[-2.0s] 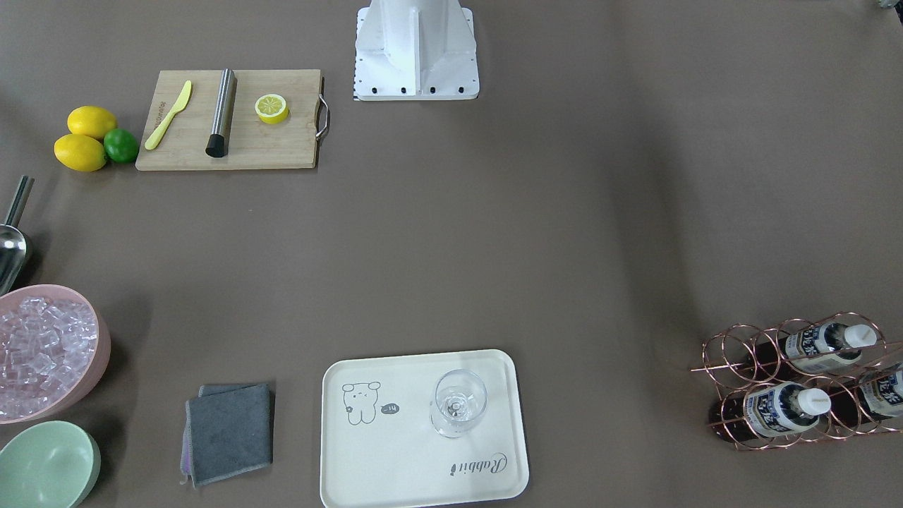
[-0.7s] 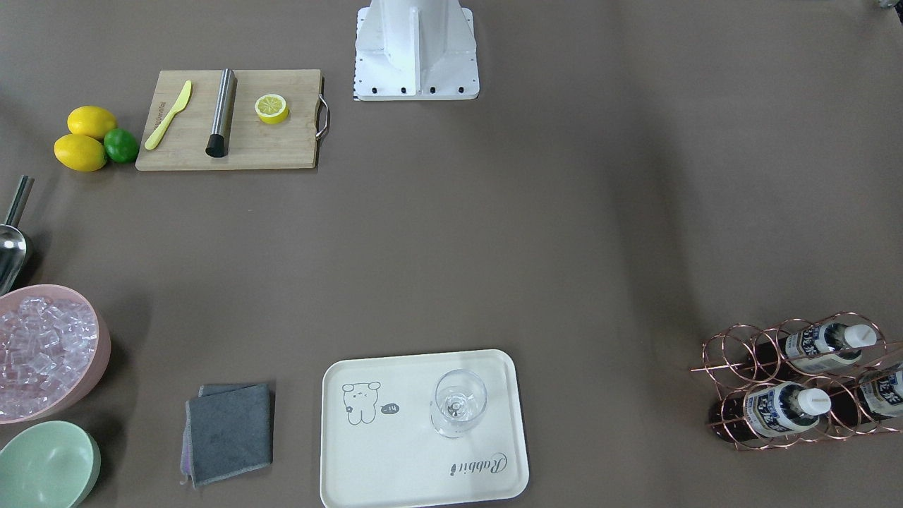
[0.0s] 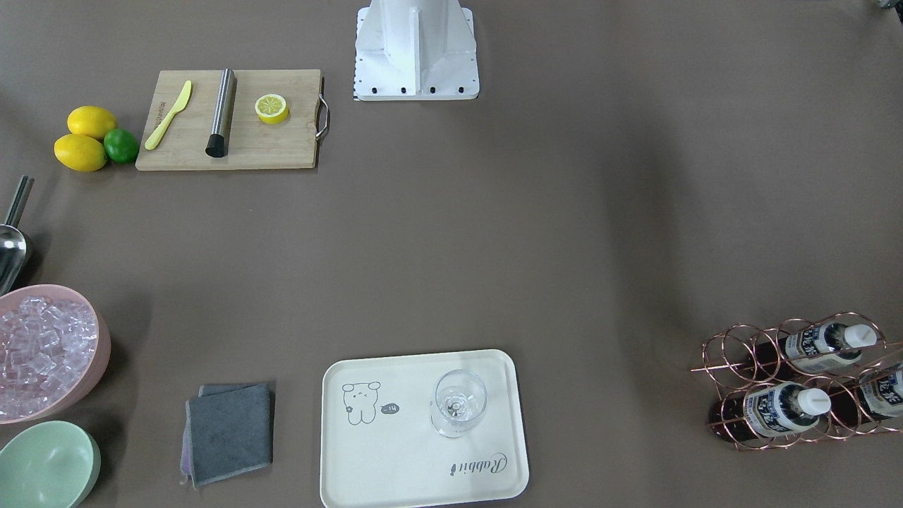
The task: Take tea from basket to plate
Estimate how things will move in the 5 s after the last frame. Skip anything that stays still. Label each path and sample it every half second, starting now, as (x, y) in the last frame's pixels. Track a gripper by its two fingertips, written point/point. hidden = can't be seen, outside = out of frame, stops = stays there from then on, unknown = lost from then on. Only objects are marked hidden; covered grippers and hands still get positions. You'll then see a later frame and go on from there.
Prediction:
copper wire basket: (813, 380) (813, 380) (813, 380) (813, 380) (813, 380) (813, 380) (812, 375) (810, 363) (762, 313) (704, 253) (641, 211)
white-capped tea bottle: (769, 412) (769, 412) (769, 412) (769, 412) (769, 412) (769, 412) (770, 411) (774, 410) (723, 356) (659, 291) (593, 245)
white-capped tea bottle: (814, 349) (814, 349) (814, 349) (814, 349) (814, 349) (814, 349) (813, 345) (810, 335) (763, 282) (705, 220) (643, 177)
white-capped tea bottle: (878, 395) (878, 395) (878, 395) (878, 395) (878, 395) (878, 395) (878, 391) (879, 383) (834, 332) (779, 273) (716, 229)
robot's left gripper: outside outside outside outside outside outside outside outside outside (815, 168)/(804, 151) (688, 125)/(681, 110)

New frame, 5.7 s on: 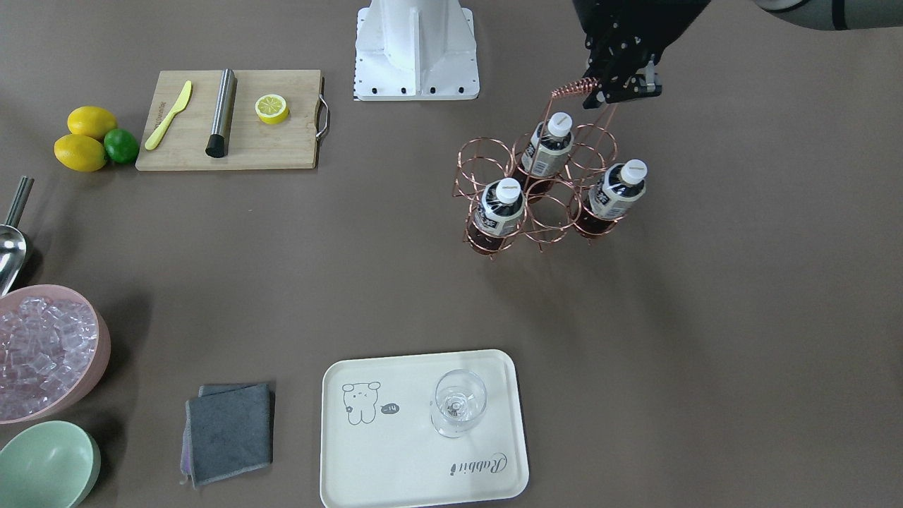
copper wire basket: (540, 185) (494, 185) (448, 185) (439, 190) (435, 196) stops
white-capped tea bottle: (495, 216) (448, 215) (401, 215) (390, 218) (385, 222) (380, 226) (380, 226) (380, 226) (379, 226) (356, 222) (332, 219)
white-capped tea bottle: (543, 155) (497, 155) (450, 155) (440, 159) (435, 164) stops
white-capped tea bottle: (610, 198) (562, 198) (514, 199) (503, 203) (497, 208) (491, 213) stops
robot's left gripper: (568, 107)/(563, 93) (503, 103)/(498, 88) (470, 119)/(465, 105) (452, 128)/(448, 114) (446, 145)/(443, 130) (447, 144)/(443, 130) (448, 145)/(445, 131) stops
robot's right gripper: (10, 205)/outside (106, 210)/(50, 218) (196, 209)/(141, 211) (268, 206)/(215, 198) (330, 213)/(279, 196) (371, 224)/(322, 207) (387, 219)/(340, 203) (387, 214)/(354, 203) (381, 205)/(361, 198) (349, 178)/(328, 170) (321, 169)/(297, 160)

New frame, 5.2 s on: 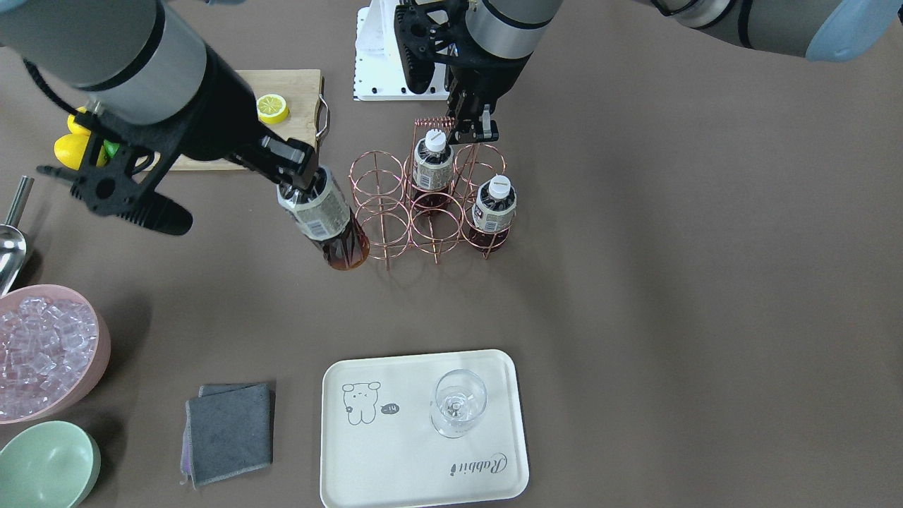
copper wire basket: (432, 202) (432, 202) (432, 202) (432, 202) (449, 201) (482, 199) (514, 197) (596, 218) (691, 253) (741, 288) (773, 342)
white-capped tea bottle: (323, 217) (319, 321) (332, 359) (346, 394) (355, 409) (359, 408) stops
white-capped tea bottle: (432, 168) (432, 168) (432, 168) (432, 168) (450, 167) (485, 166) (519, 165) (601, 187) (695, 222) (743, 258) (780, 312)
white-capped tea bottle: (491, 213) (491, 213) (491, 213) (491, 213) (512, 211) (550, 209) (589, 206) (676, 229) (773, 271) (815, 315) (845, 368)
robot's left gripper: (455, 145)/(451, 131) (455, 145)/(451, 131) (455, 145)/(452, 131) (456, 145)/(452, 131) (465, 134)/(461, 120) (511, 117)/(505, 102) (594, 117)/(586, 103) (725, 139)/(716, 124) (827, 205)/(818, 189) (902, 300)/(892, 283) outside
robot's right gripper: (306, 199)/(281, 191) (303, 312)/(277, 303) (325, 378)/(299, 372) (341, 395)/(315, 390) (355, 393)/(330, 390) (363, 388)/(338, 385) (376, 382)/(317, 375) (306, 314)/(230, 306) (108, 200)/(32, 200) outside outside

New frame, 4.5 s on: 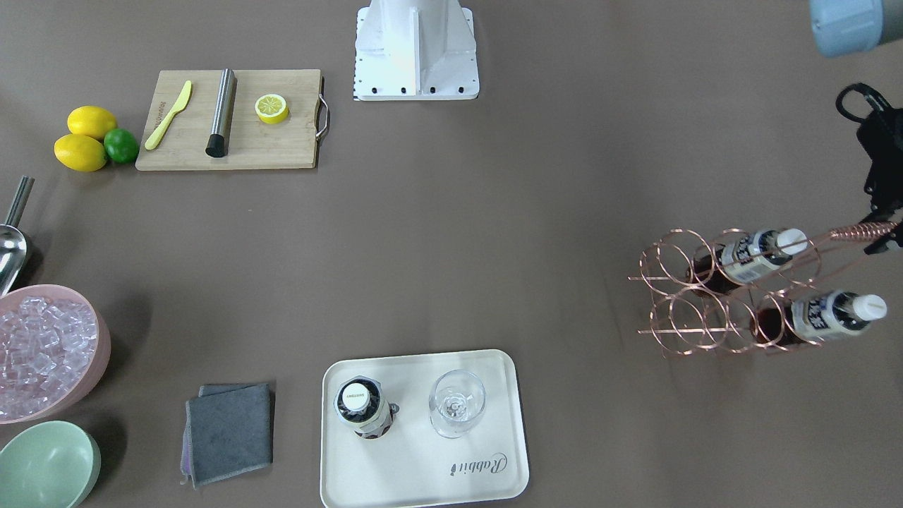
copper wire basket: (744, 289) (774, 345) (792, 378) stops
white-capped tea bottle: (745, 260) (782, 314) (800, 347) (792, 347) stops
white-capped tea bottle: (817, 317) (846, 371) (862, 401) stops
robot's left gripper: outside/(895, 287) outside outside outside outside outside outside outside outside outside outside

